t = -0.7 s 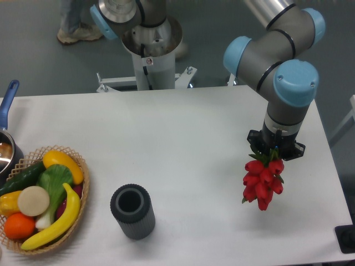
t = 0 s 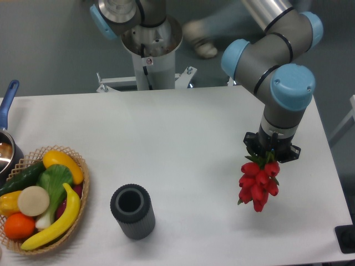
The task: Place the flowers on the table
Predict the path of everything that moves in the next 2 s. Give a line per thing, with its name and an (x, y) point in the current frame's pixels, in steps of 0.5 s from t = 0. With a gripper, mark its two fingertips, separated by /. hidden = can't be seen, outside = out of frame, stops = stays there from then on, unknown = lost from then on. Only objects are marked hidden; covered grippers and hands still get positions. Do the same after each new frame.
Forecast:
red tulip bouquet: (261, 177) (238, 173) (214, 172) (211, 178) (233, 189)
black robot gripper: (263, 156)/(272, 158) (242, 154)/(251, 156) (219, 154)/(228, 156) (209, 156)/(227, 162) (205, 157)/(236, 167)

